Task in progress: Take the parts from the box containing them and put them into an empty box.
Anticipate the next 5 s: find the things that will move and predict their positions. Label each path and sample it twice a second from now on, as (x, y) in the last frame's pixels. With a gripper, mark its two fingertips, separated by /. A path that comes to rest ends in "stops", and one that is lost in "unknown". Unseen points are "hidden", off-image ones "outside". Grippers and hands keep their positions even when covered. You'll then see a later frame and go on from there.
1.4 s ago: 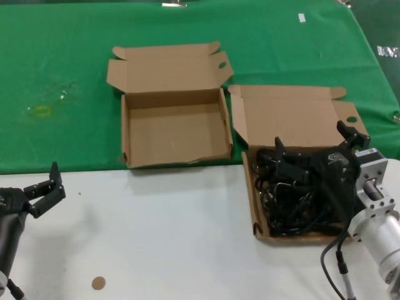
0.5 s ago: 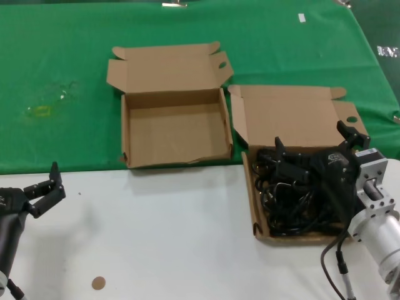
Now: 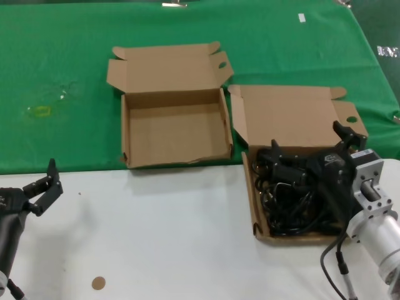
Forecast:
bundled black power cord: (303, 195) (303, 195) (303, 195) (303, 195) (303, 195) (303, 195) (302, 191) (300, 185) (291, 162) (268, 139) (194, 116)
robot's left gripper: outside/(54, 161) (1, 160)/(45, 157) (13, 157)/(34, 155) (20, 155)/(28, 155) stops
robot's right gripper: (276, 144)/(335, 126) (272, 138)/(325, 102) (296, 159)/(313, 96) (342, 196)/(326, 133) (339, 211)/(319, 153) (328, 202)/(311, 151) (319, 191)/(309, 162) (317, 184)/(312, 170) (315, 164)/(314, 159) (286, 132)/(285, 127) (214, 110)/(213, 105)

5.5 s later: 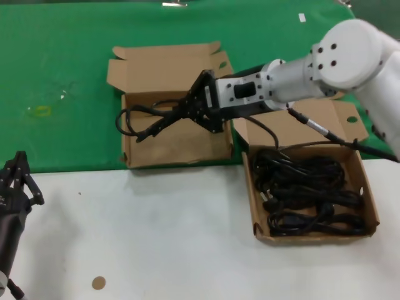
bundled black power cord: (162, 118) (164, 119) (171, 133) stops
robot's left gripper: (21, 155)/(27, 155) (21, 155)/(27, 155) (21, 155)/(27, 155) (21, 155)/(27, 155) (21, 155)/(27, 155) (16, 156)/(32, 155) (0, 160)/(45, 157) outside/(53, 161) outside/(56, 163) stops
robot's right gripper: (178, 113)/(177, 108) (177, 114)/(177, 110) (178, 113)/(177, 107) (178, 112)/(175, 94) (180, 120)/(175, 79) (170, 131)/(176, 76) (172, 134)/(197, 79) (193, 133)/(233, 88) (231, 134)/(283, 103) (276, 141)/(335, 125) (279, 142)/(339, 126)

